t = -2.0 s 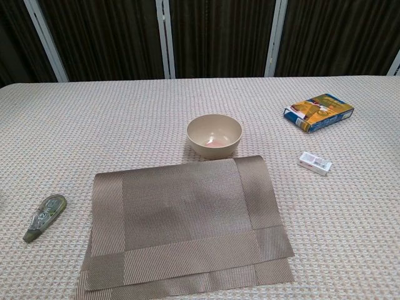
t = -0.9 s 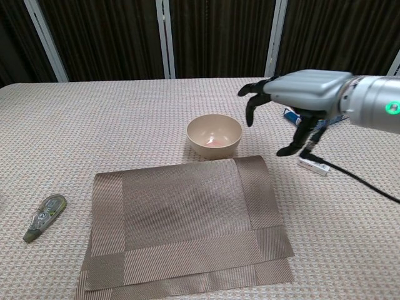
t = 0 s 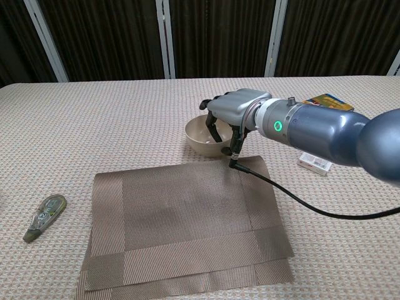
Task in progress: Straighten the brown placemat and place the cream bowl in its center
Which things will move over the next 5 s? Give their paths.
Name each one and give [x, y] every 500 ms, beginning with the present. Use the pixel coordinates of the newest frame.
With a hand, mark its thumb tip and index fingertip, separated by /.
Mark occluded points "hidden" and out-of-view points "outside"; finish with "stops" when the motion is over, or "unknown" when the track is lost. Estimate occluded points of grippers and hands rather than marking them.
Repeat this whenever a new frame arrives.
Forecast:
cream bowl: [212, 136] [222, 107] [323, 111] [342, 123] [342, 132] stops
left robot hand: outside outside outside outside outside outside [53, 276]/[94, 226] [75, 289]/[113, 244] [84, 295]/[120, 253] [91, 287]/[121, 255] [99, 276]/[125, 257]
right robot hand: [223, 151]/[219, 141] [237, 121]/[234, 111] [337, 128]/[335, 118] [359, 137]/[357, 127] outside outside outside outside outside outside outside

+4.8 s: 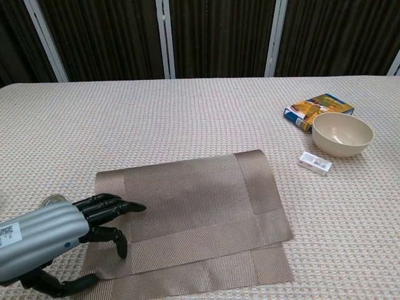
brown placemat: [186, 226] [186, 225] [186, 225] [186, 224] [185, 223] [179, 213] [164, 202] [154, 195] stops
left robot hand: [96, 278]/[123, 256] [104, 274]/[128, 259] [108, 270]/[122, 264] [110, 264]/[117, 263] [116, 217]/[121, 217] [113, 96]/[116, 94] [68, 99]/[63, 64] [6, 89]/[0, 41] outside outside outside
right robot hand: outside outside outside outside outside outside outside outside [381, 200]/[309, 128] [290, 227]/[241, 194] [268, 234]/[227, 209]

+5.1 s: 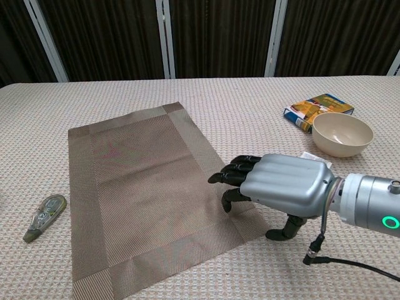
brown placemat: [154, 195] [154, 195] [154, 194] [159, 204] [220, 209] [242, 183] [234, 173] stops
left robot hand: outside outside outside outside outside outside outside outside [33, 175]/[61, 125] [75, 198]/[99, 159] [94, 202]/[116, 167]
right robot hand: [267, 234]/[227, 210] [266, 235]/[227, 209] [254, 223]/[219, 196] [239, 210]/[232, 208] [314, 190]/[304, 191] [308, 120]/[283, 117] [315, 75]/[262, 61] [372, 61]/[399, 19] outside outside outside

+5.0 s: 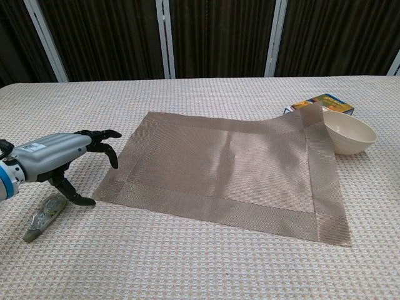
brown placemat: [234, 173] [234, 173] [234, 173] [234, 173] [234, 173] [244, 174] [223, 204] [202, 218] [193, 225] stops
left robot hand: [94, 202]/[116, 167] [99, 204]/[120, 171] [104, 202]/[124, 173] [108, 196]/[124, 173] [111, 193]/[119, 184] [127, 212]/[130, 206] [109, 273]/[114, 266] [68, 275]/[75, 268] [46, 273]/[78, 251] outside outside

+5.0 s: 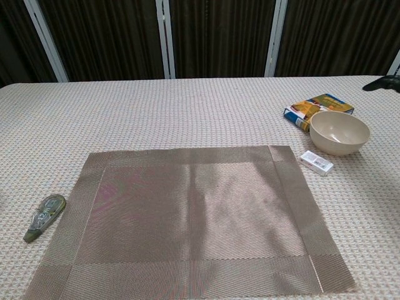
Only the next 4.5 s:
cream bowl: [339, 133] [339, 133] [339, 133] [329, 120] [274, 127] [179, 181] [178, 187] [196, 186] stops
right robot hand: [399, 141]/[364, 89] [356, 159]/[324, 114] [354, 156]/[343, 141] [342, 143]/[340, 132] [296, 149]/[292, 139] [213, 196]/[208, 189] [213, 201]/[207, 195] [236, 207]/[182, 177] [300, 165]/[233, 106] outside

